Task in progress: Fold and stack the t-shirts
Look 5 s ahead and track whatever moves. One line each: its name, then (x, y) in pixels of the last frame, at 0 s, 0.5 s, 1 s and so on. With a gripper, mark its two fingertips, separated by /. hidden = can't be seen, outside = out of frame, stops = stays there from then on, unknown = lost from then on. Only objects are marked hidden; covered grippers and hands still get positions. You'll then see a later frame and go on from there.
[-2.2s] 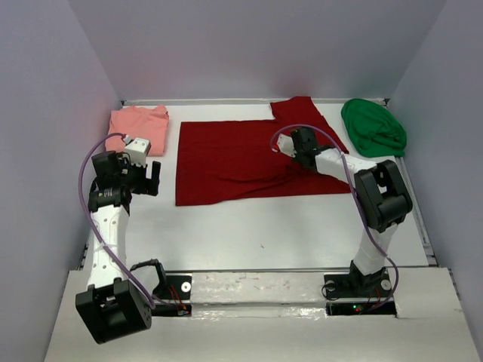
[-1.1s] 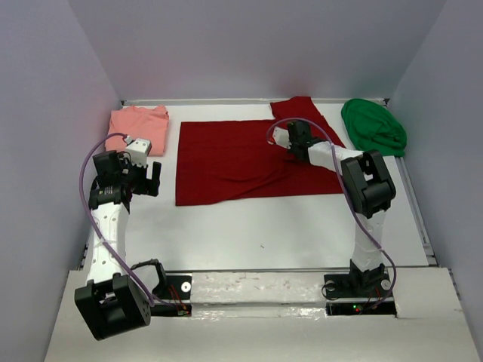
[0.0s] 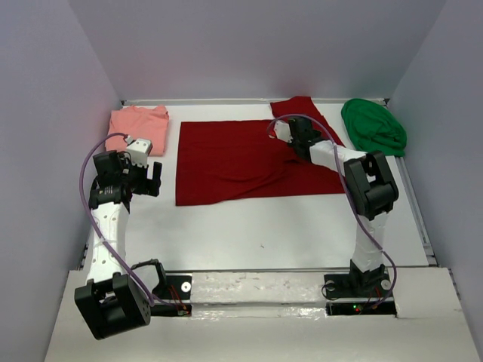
robot's left gripper: (136, 176)/(160, 182) (137, 175)/(161, 182) (136, 175)/(161, 181) (137, 175)/(161, 181) (137, 175)/(161, 181) (137, 175)/(161, 182) (137, 176)/(162, 182) (158, 175)/(177, 185) (167, 175)/(184, 183) (175, 168)/(191, 177) (183, 168)/(193, 174)
robot's right gripper: (316, 140)/(319, 132) (320, 150)/(320, 150) (304, 160)/(304, 160) (301, 168)/(301, 168) (298, 166)/(298, 166) (297, 160)/(297, 160) (291, 143)/(291, 143) (304, 147)/(304, 147) (299, 174)/(299, 174) (300, 187)/(300, 187) (299, 187)/(299, 187)

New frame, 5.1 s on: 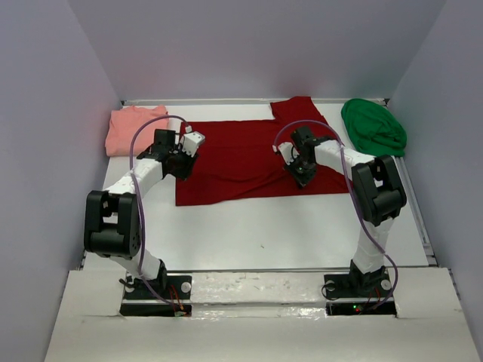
robot's left gripper: (187, 170)/(192, 174) (192, 172)/(193, 172) (204, 168)/(208, 173) (228, 168)/(233, 176) (231, 170)/(236, 181) (237, 176)/(241, 188) (242, 179)/(243, 183) (241, 178)/(241, 178) (240, 175)/(240, 175) (238, 170)/(238, 170) (234, 170)/(234, 170)

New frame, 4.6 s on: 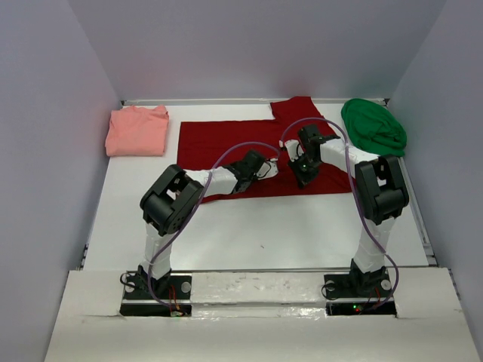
robot's left gripper: (236, 171)/(236, 171) (234, 169)/(234, 171) (227, 152)/(234, 171) (207, 144)/(218, 160) (179, 164)/(184, 168) (177, 177)/(180, 178) (178, 181)/(181, 183) (178, 186)/(182, 188) (183, 187)/(185, 188) (184, 188)/(184, 188) (178, 184)/(178, 184)

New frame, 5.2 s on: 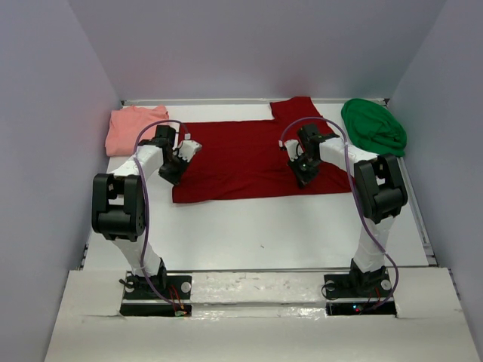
robot's left gripper: (178, 184)/(178, 184) (176, 183)/(176, 183) (175, 177)/(175, 177) (172, 176)/(177, 180) (167, 178)/(172, 183) (183, 189)/(186, 192) (180, 196)/(183, 200) (182, 197)/(185, 200) (182, 199)/(185, 203) (184, 201)/(184, 201) (179, 197)/(179, 197)

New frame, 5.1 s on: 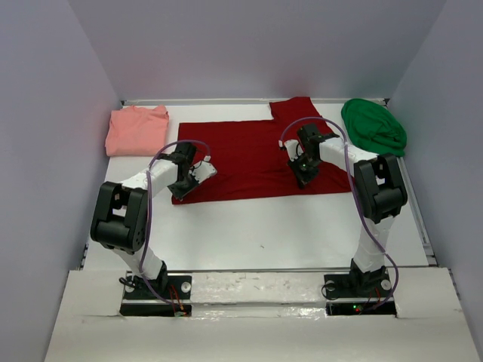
robot's left gripper: (179, 197)/(179, 197) (179, 193)/(179, 193) (175, 187)/(180, 195) (168, 175)/(176, 184) (170, 166)/(178, 175) (187, 179)/(190, 183) (186, 179)/(190, 183) (188, 183)/(188, 183) (184, 180)/(184, 180) (182, 178)/(182, 178) (179, 154)/(194, 168)

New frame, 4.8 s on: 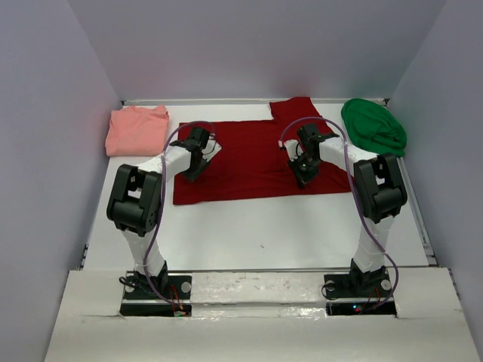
robot's left gripper: (180, 169)/(189, 178) (172, 137)/(192, 152) (162, 138)/(185, 150) (167, 116)/(188, 122) (171, 124)/(188, 127) (177, 127)/(190, 128) (178, 122)/(188, 122) (180, 122)/(185, 122) (182, 124)/(182, 124) (182, 126)/(182, 126) (183, 128)/(183, 128)
robot's right gripper: (301, 187)/(301, 187) (294, 190)/(301, 184) (297, 145)/(311, 135) (339, 108)/(354, 107) (324, 119)/(334, 120) (316, 121)/(323, 123) (314, 127)/(320, 129) (312, 128)/(318, 129) (312, 121)/(320, 121) (309, 126)/(318, 126) (314, 119)/(326, 117)

